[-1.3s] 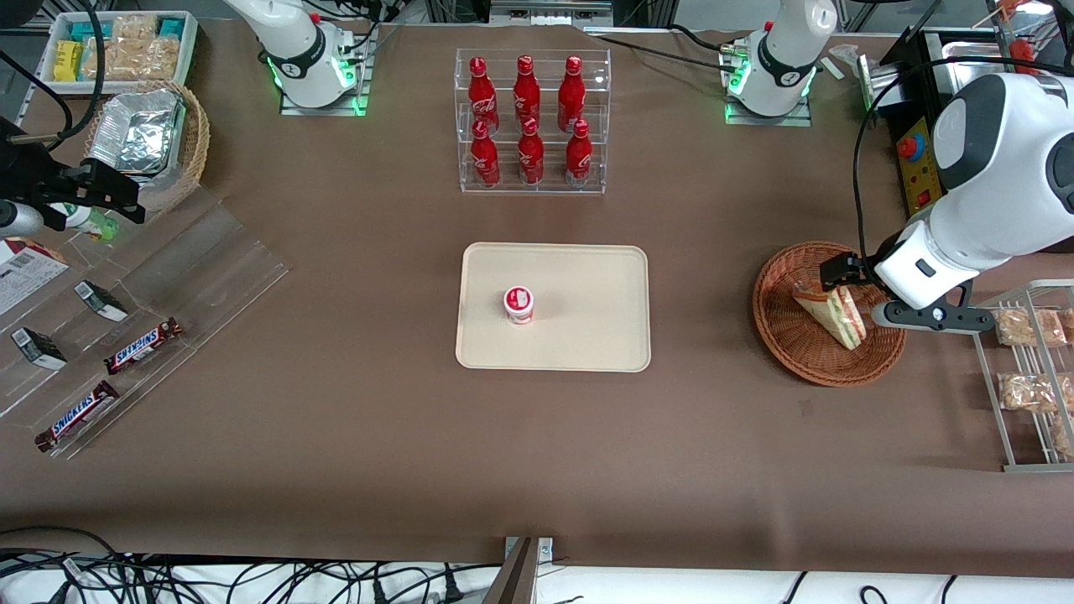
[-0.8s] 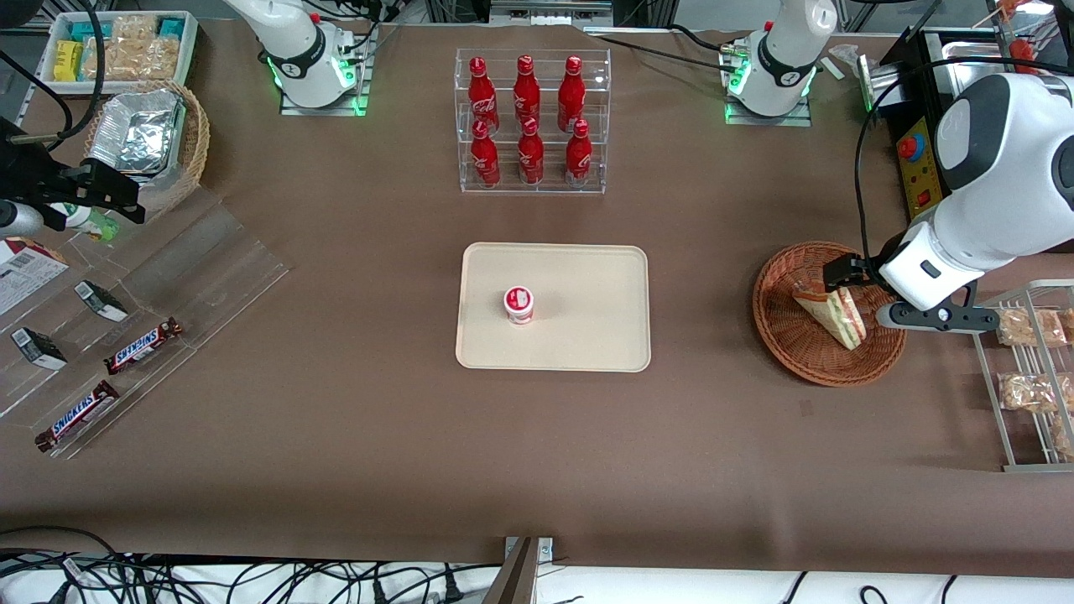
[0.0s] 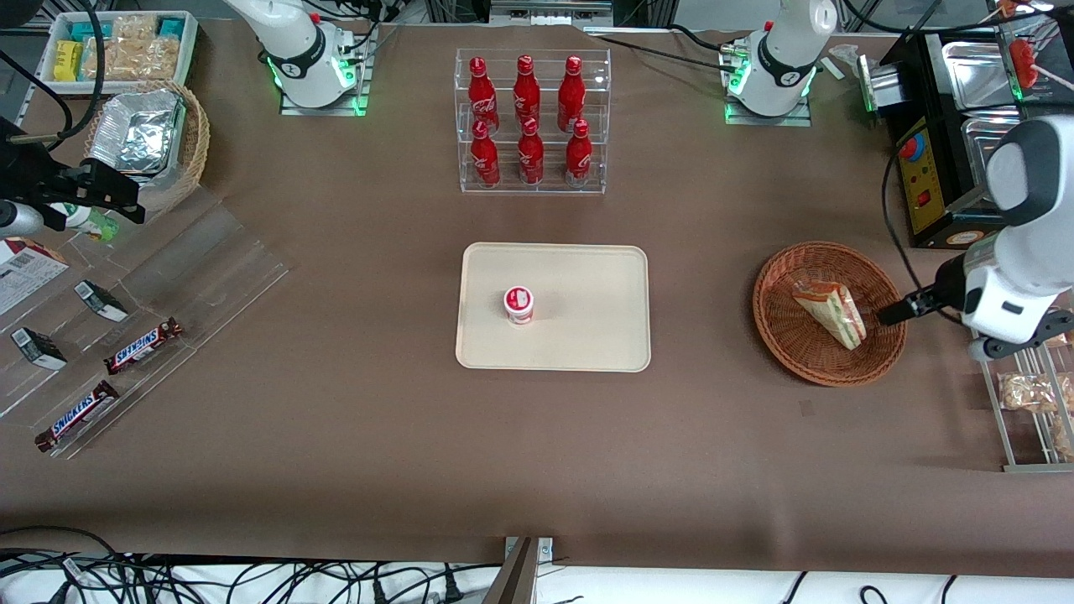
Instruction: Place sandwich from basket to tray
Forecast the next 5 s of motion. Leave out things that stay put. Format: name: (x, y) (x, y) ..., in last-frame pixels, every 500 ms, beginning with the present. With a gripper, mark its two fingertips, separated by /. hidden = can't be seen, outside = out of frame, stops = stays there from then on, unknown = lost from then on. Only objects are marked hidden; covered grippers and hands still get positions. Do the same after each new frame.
wrapped triangular sandwich: (832, 314) (832, 314) (832, 314) (832, 314) (834, 311) (837, 292) (760, 271) (663, 269) (612, 302) (603, 326) (601, 327)
gripper: (882, 320)/(930, 298) (859, 342)/(892, 308) (841, 335)/(867, 300) (823, 325)/(848, 290) (828, 313)/(841, 297) (840, 287)/(849, 281) (769, 265)/(781, 260) (655, 240)/(668, 238) (595, 284)/(606, 282) (594, 311)/(604, 309) (593, 314)/(603, 311)

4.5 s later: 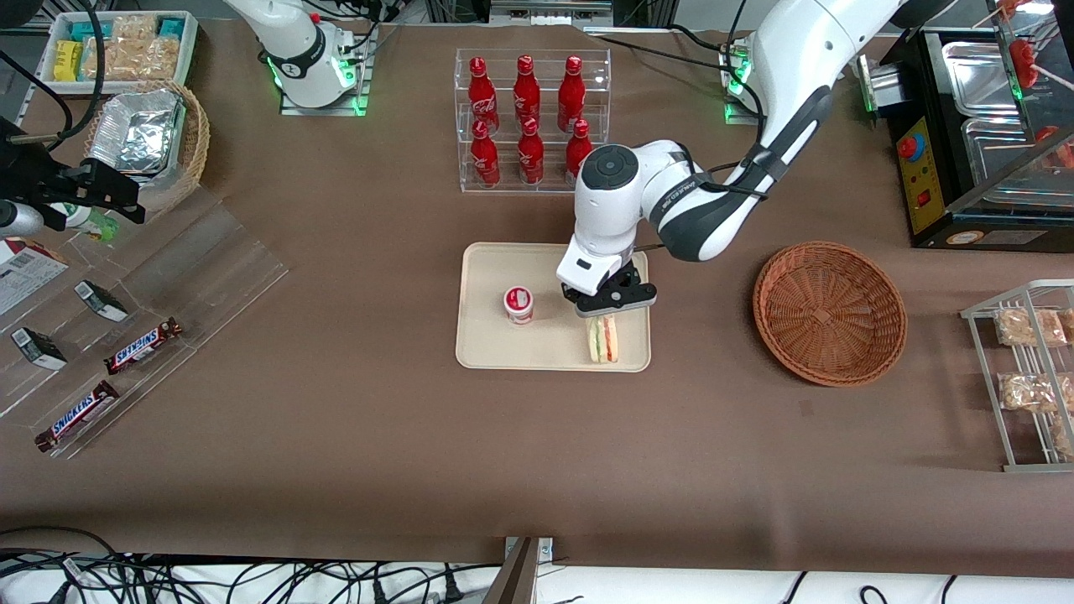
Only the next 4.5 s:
gripper: (594, 311)/(604, 309) (593, 314)/(603, 311) (590, 311)/(599, 309) (590, 308)/(600, 306) (595, 306)/(604, 303) (592, 301)/(609, 297) (583, 306)/(626, 294) (585, 306)/(633, 288) (677, 288)/(737, 273) (829, 276)/(893, 281)

